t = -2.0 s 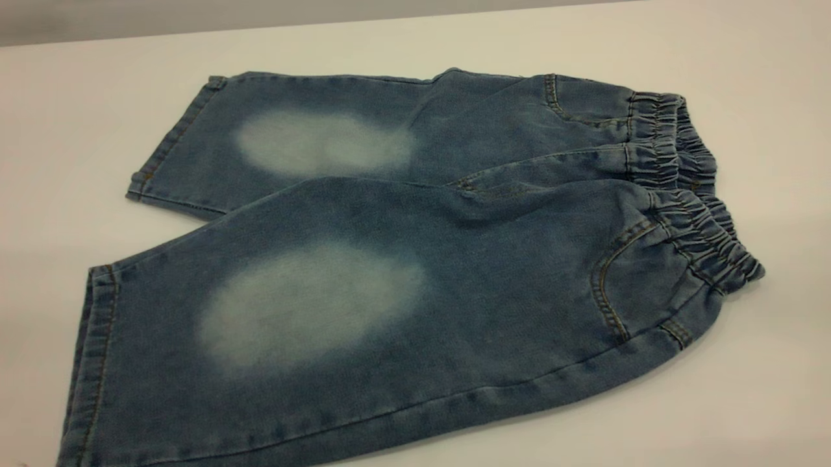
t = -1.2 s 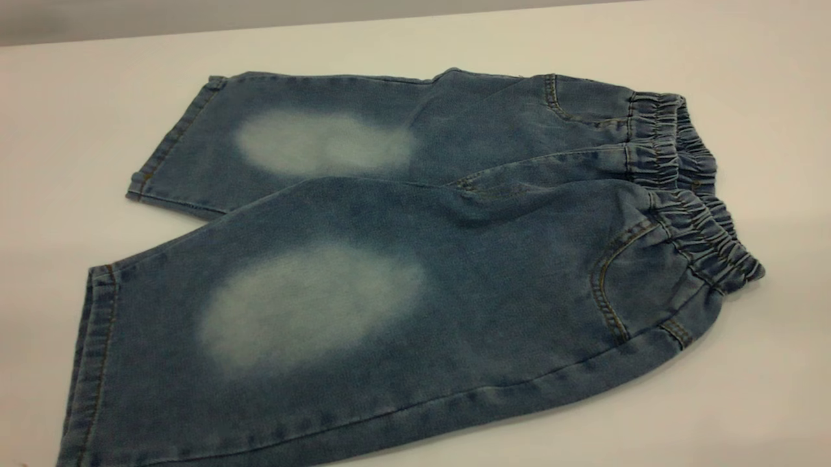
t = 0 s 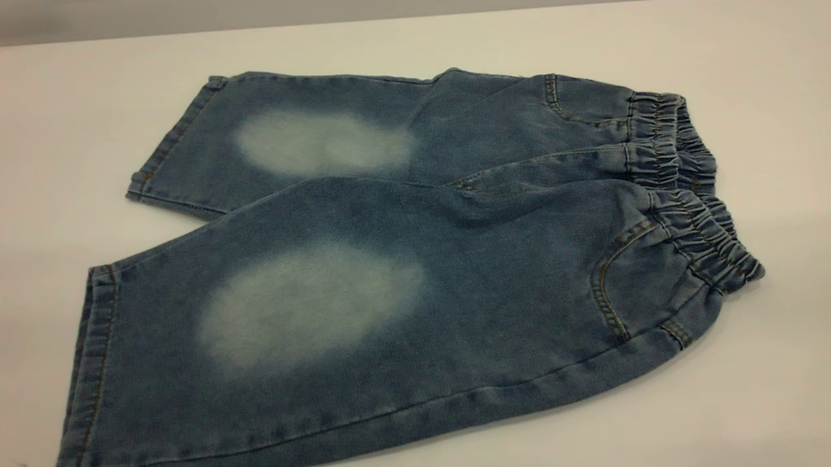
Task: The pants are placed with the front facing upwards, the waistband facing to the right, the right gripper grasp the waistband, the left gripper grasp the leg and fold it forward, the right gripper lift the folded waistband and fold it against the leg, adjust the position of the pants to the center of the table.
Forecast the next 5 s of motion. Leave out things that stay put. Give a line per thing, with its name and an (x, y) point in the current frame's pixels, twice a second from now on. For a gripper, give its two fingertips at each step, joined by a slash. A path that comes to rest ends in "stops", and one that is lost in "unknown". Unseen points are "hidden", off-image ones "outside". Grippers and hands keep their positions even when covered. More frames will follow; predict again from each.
robot's right gripper: outside outside outside outside outside outside outside (722, 67)/(777, 96) (715, 156)/(773, 184) (711, 242)/(770, 266) (725, 235)/(779, 265)

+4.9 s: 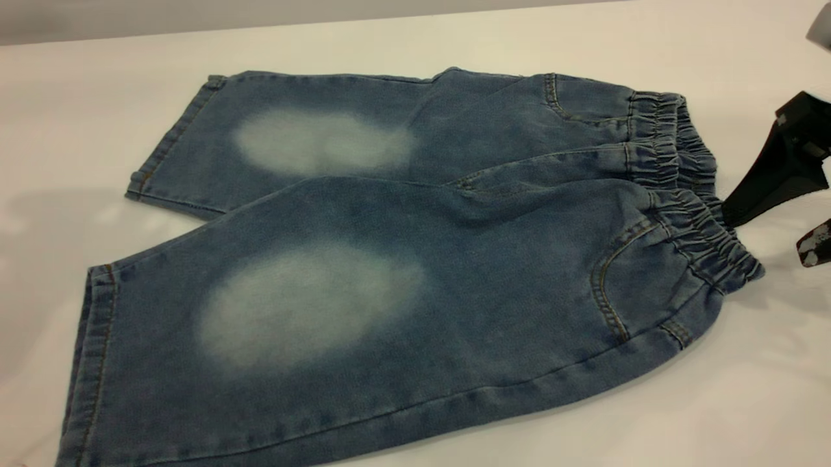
robot's left gripper: outside outside outside outside outside outside outside/(47, 105) (36, 231)/(90, 246) (39, 340)/(91, 362) (59, 361)/(113, 379) (65, 397)/(117, 416)
robot's right gripper: (728, 232)/(782, 261) (712, 251)/(764, 280) (699, 263)/(747, 293) (671, 231)/(712, 263) (670, 230)/(707, 262) (688, 247)/(691, 249) stops

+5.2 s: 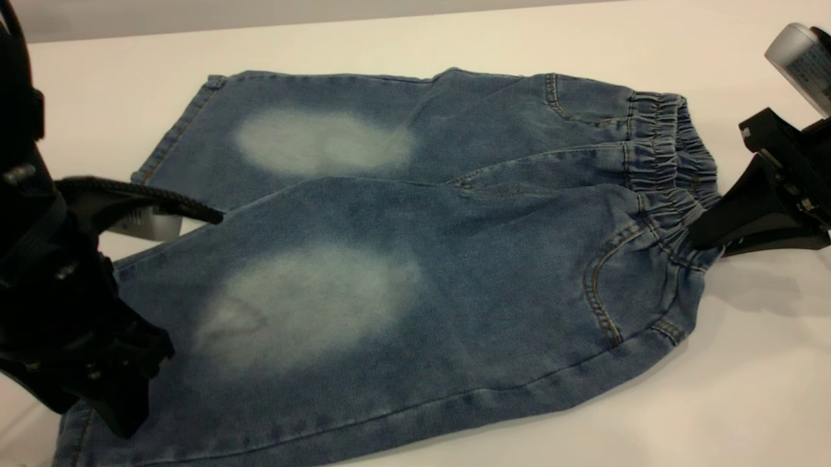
blue denim pants: (391, 257) (391, 257) (391, 257) (391, 257) (391, 257) (391, 257) (391, 257) (397, 240) (405, 217) (413, 194) (419, 168)
robot's left gripper: (69, 403)/(121, 422) (76, 404)/(131, 424) (87, 394)/(142, 413) (57, 419)/(116, 438) (52, 445)/(111, 464) (64, 442)/(122, 461) (81, 444)/(109, 453) (102, 438)/(110, 441) (131, 333)/(134, 334) (116, 230)/(119, 231) (137, 96)/(141, 97)
robot's right gripper: (689, 248)/(691, 250) (689, 248)/(691, 250) (689, 248)/(691, 250) (689, 248)/(691, 250) (689, 250)/(691, 252) (689, 250)/(691, 252) (689, 250)/(691, 252) (689, 250)/(691, 252) (687, 244)/(689, 246) (693, 158)/(695, 160) (712, 69)/(715, 71)

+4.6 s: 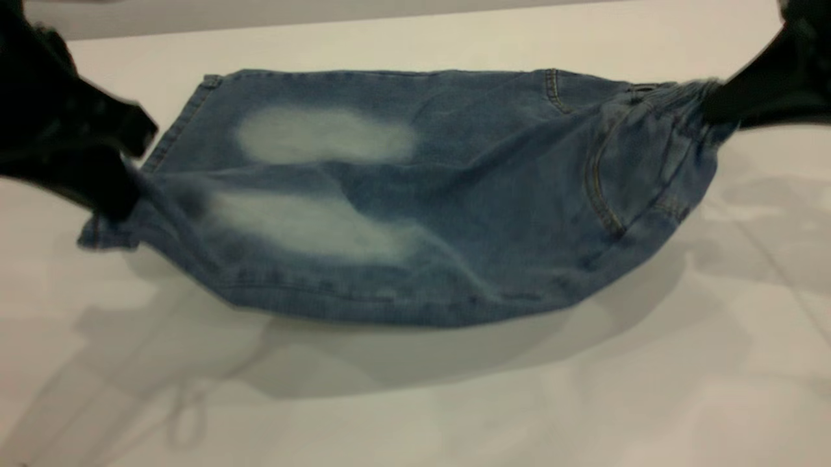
blue denim pants: (415, 188) (421, 160) (426, 131) (431, 102) (429, 99) (434, 94) (433, 87) (429, 87) (425, 88) stops
robot's left gripper: (115, 199)/(119, 200) (148, 70)/(152, 71) outside (215, 14)/(218, 14) outside outside outside outside outside (224, 14)/(227, 14) (210, 28)/(213, 28)
robot's right gripper: (700, 124)/(702, 126) (711, 43)/(713, 45) outside outside (668, 14)/(670, 16) (675, 1)/(677, 3) outside (661, 26)/(663, 28) (653, 21)/(679, 42) (657, 26)/(693, 51) (657, 26)/(693, 51)

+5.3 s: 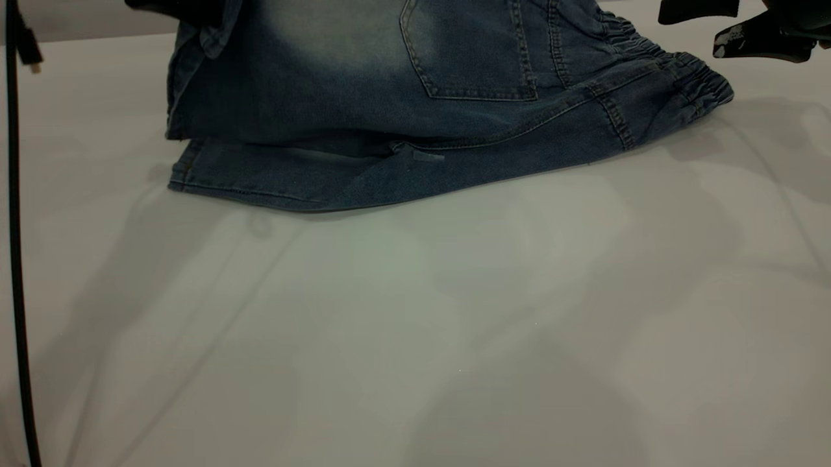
robot's left gripper: (214, 10)/(217, 9) outside outside outside outside outside outside outside outside outside outside
robot's right gripper: (657, 26)/(693, 51) (658, 26)/(694, 51) (661, 26)/(697, 51) outside/(735, 31) (707, 48)/(730, 93) (691, 89)/(712, 131) (689, 65)/(709, 106) (675, 61)/(691, 103) (644, 52)/(662, 90) (650, 74)/(654, 80) (651, 72)/(654, 78)

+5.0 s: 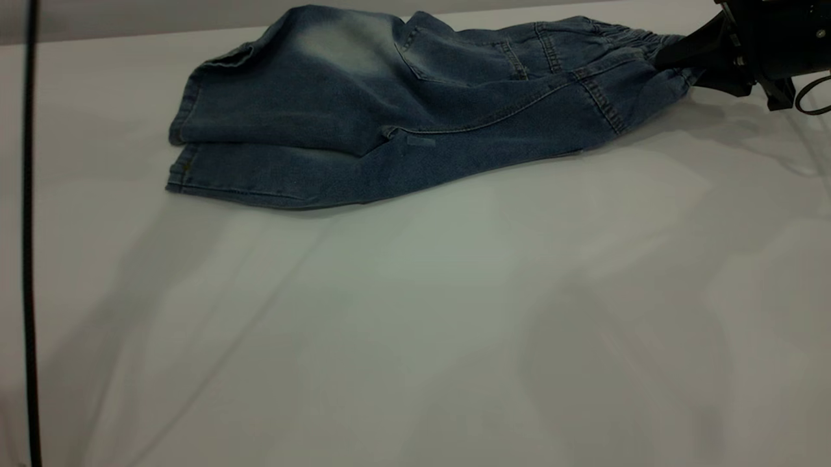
blue denim pants: (413, 105) (412, 105) (409, 105) (396, 103) (384, 101) (376, 100) (376, 100) (375, 100) (372, 99) (362, 97) (353, 99)
robot's left gripper: outside outside/(375, 7) (407, 77)/(438, 91) (407, 110)/(436, 124) (407, 110)/(437, 124) (405, 111)/(435, 125) (380, 43)/(410, 59) (304, 25)/(337, 38) (309, 71)/(341, 82) (309, 72)/(341, 83) (312, 105)/(343, 117)
robot's right gripper: (651, 73)/(654, 79) (649, 75)/(653, 80) (649, 73)/(652, 79) (648, 63)/(652, 69) outside outside outside outside outside outside outside

